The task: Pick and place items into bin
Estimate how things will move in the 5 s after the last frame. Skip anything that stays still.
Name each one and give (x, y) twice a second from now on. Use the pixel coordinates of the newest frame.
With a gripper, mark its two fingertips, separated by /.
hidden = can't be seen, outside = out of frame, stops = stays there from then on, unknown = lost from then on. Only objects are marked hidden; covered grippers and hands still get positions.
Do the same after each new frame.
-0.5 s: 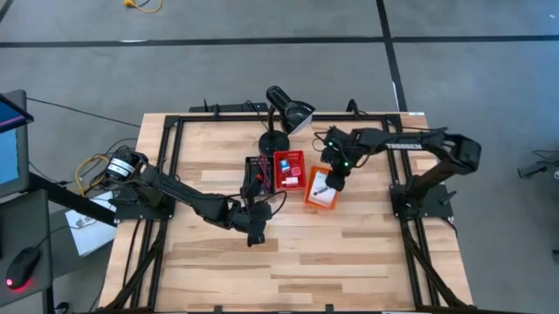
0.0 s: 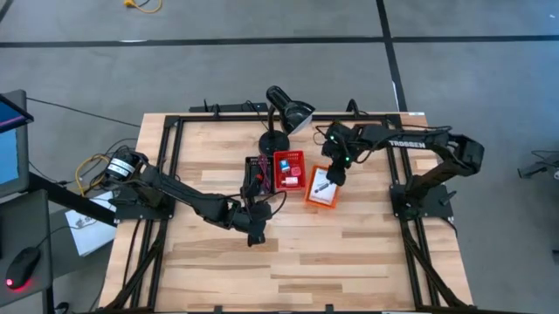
robot's left gripper: (269, 212)/(269, 212) (268, 210)/(268, 210) (233, 180)/(233, 180) (195, 170)/(195, 170) (215, 188)/(215, 188) (212, 185)/(212, 185) (217, 191)/(217, 191) stops
robot's right gripper: (328, 178)/(330, 172) (326, 162)/(328, 156) (351, 161)/(354, 156) (367, 187)/(363, 179) (365, 213)/(358, 205) stops

